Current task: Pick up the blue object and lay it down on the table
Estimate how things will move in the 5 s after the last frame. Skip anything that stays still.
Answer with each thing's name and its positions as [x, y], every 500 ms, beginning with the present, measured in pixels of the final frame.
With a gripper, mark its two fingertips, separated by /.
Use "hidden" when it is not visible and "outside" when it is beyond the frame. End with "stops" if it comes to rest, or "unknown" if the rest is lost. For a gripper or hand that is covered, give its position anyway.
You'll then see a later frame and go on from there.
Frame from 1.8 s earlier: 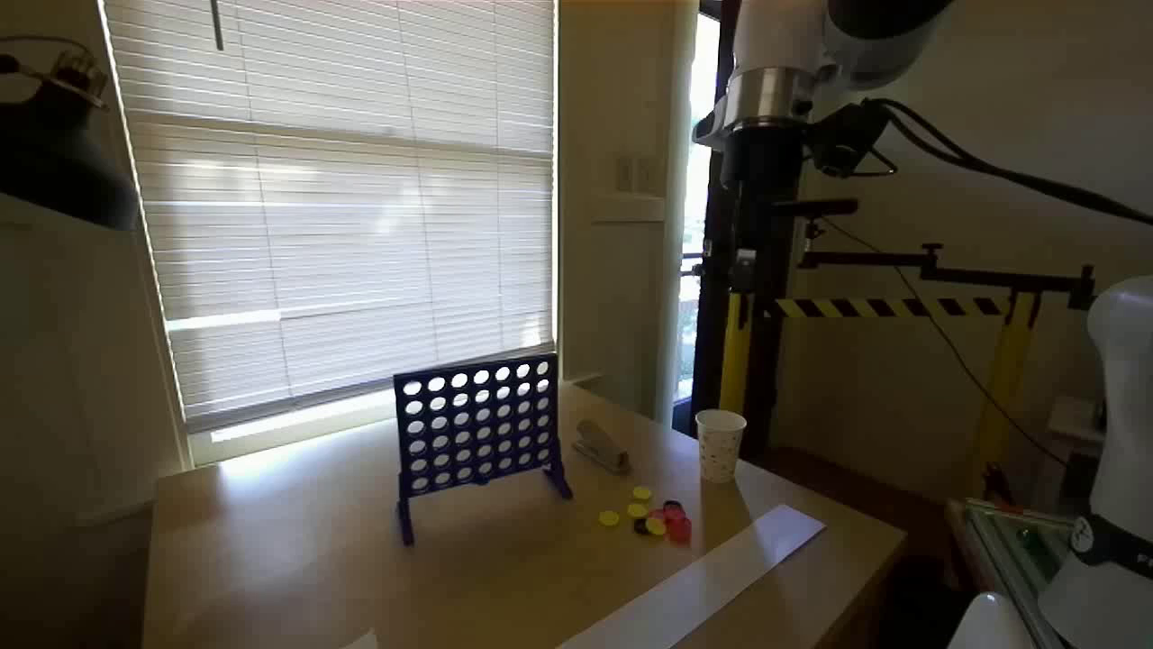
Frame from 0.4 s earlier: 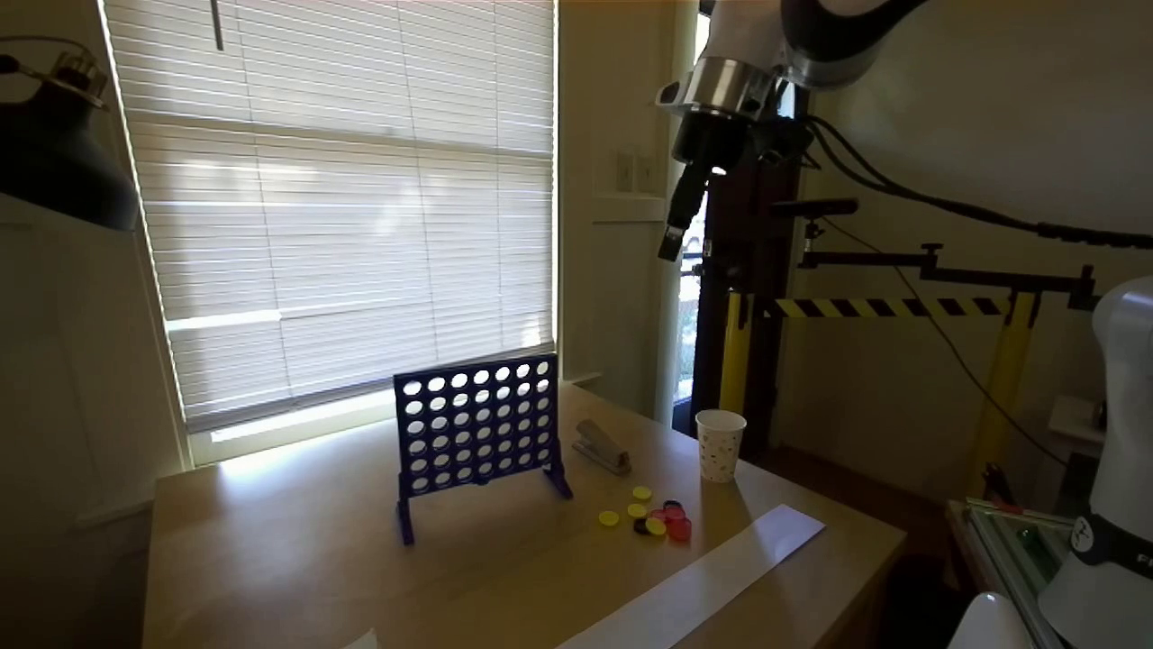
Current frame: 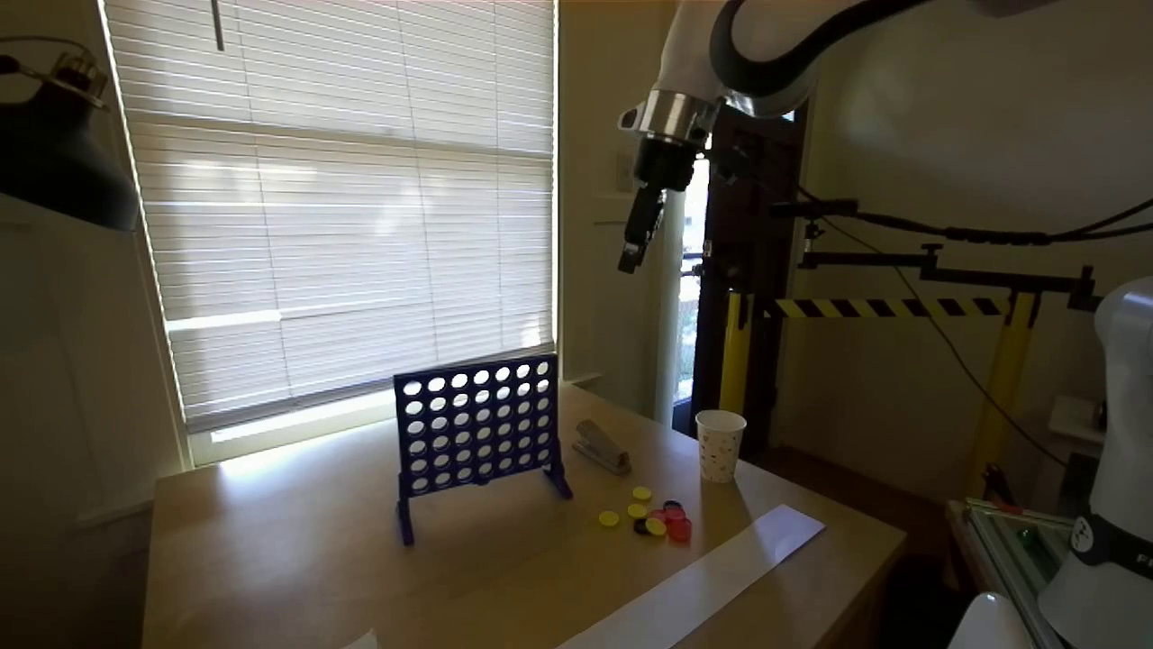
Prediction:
gripper: [635, 264]/[626, 271] [611, 278]/[599, 287] [610, 279]/[590, 281] [607, 294]/[573, 287] [594, 315]/[550, 304] [588, 318]/[543, 307] [584, 327]/[538, 313] [581, 343]/[534, 326] [583, 350]/[536, 333] [575, 357]/[530, 335] [581, 369]/[537, 347]

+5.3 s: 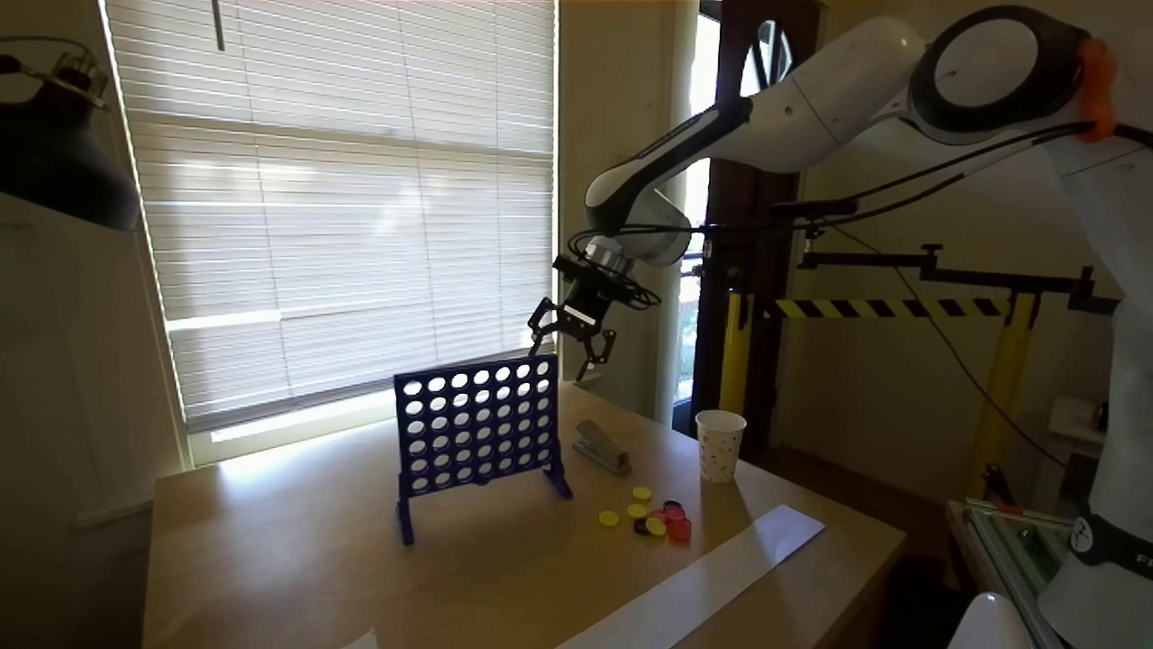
blue Connect Four grid: [479, 429] [479, 429] [479, 429] [478, 429] [474, 431] [469, 432] [479, 441] [480, 438] [472, 436] [461, 424] [452, 415]
gripper: [579, 381]/[535, 359] [568, 386]/[527, 363] [561, 394]/[520, 371] [559, 397]/[516, 375] [556, 402]/[516, 381] [541, 400]/[523, 391] [534, 396]/[525, 391] [529, 390]/[520, 386] [517, 381]/[508, 377] [503, 368]/[495, 363] [491, 357]/[483, 352]

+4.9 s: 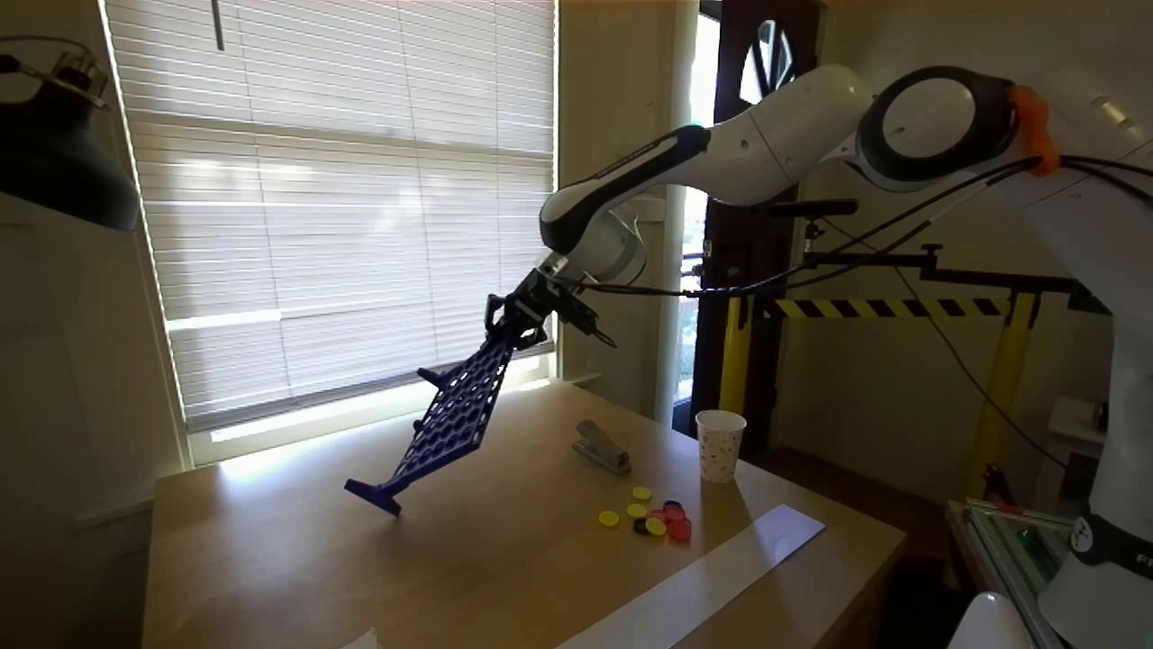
blue Connect Four grid: [452, 415] [453, 416] [453, 417] [454, 418] [449, 418] [439, 425] [443, 428] [448, 430] [450, 431] [436, 440] [429, 445]
gripper: [493, 358]/[485, 353] [494, 360]/[486, 356] [500, 365]/[492, 360] [501, 366]/[493, 361] [497, 361]/[489, 356] [488, 368]/[481, 363] [498, 378]/[490, 373] [508, 388]/[500, 383] [508, 389]/[500, 384] [493, 388]/[486, 384] [486, 394]/[479, 390]

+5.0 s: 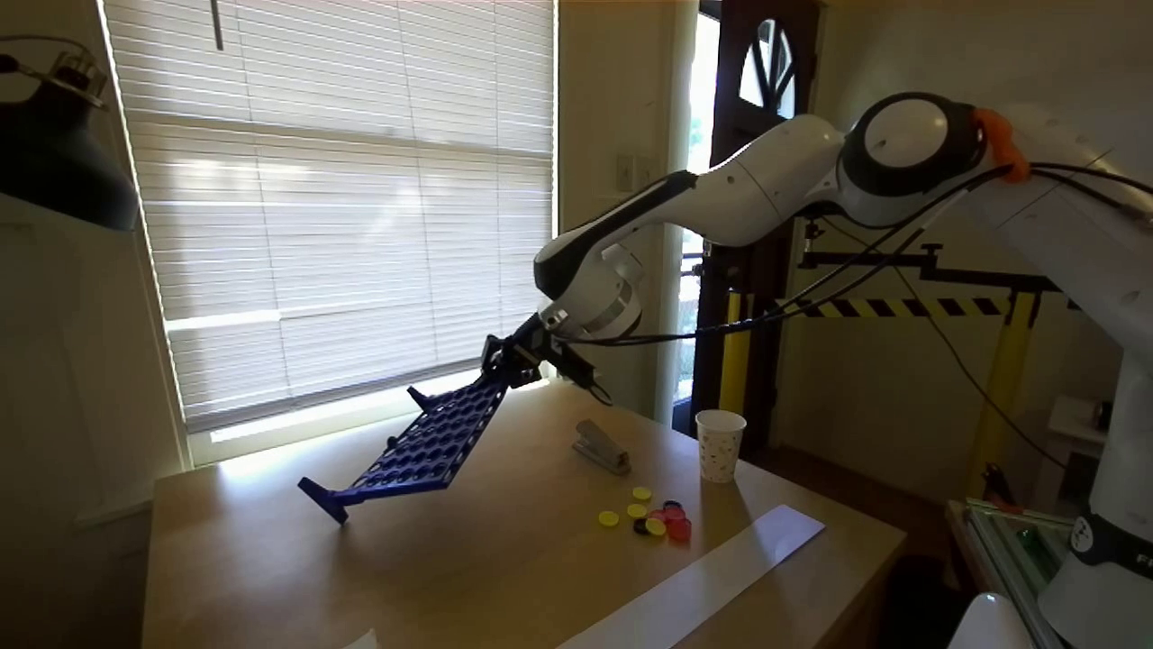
gripper: [486, 394]/[479, 390] [495, 404]/[488, 400] [494, 406]/[487, 401] [491, 410]/[484, 405] [491, 416]/[484, 411] [490, 415]/[483, 410] [490, 414]/[483, 409] [485, 415]/[478, 411] [478, 419]/[472, 415] stops

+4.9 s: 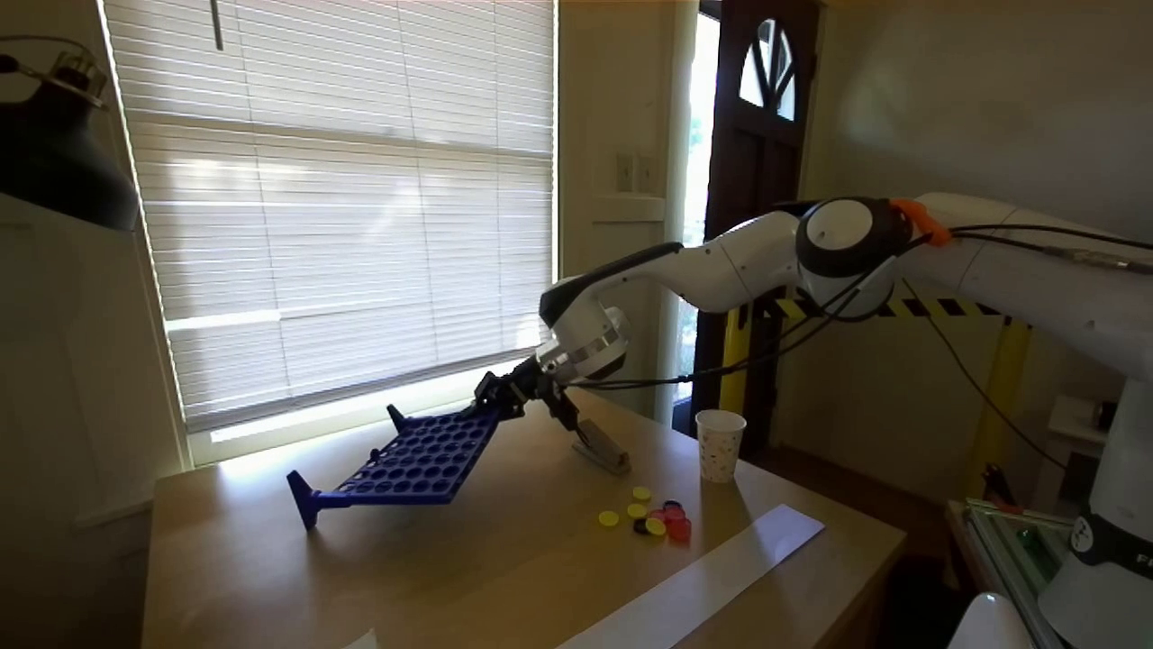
blue Connect Four grid: [422, 462] [420, 462] [418, 462] [421, 473] [425, 487] stops
gripper: [473, 425]/[468, 421] [472, 426]/[467, 422] [473, 428]/[467, 422] [488, 450]/[478, 443] [499, 456]/[473, 454] [498, 443]/[469, 451] [492, 433]/[462, 444] [506, 425]/[477, 439] [516, 419]/[486, 432] [528, 403]/[496, 417] [535, 394]/[504, 409]

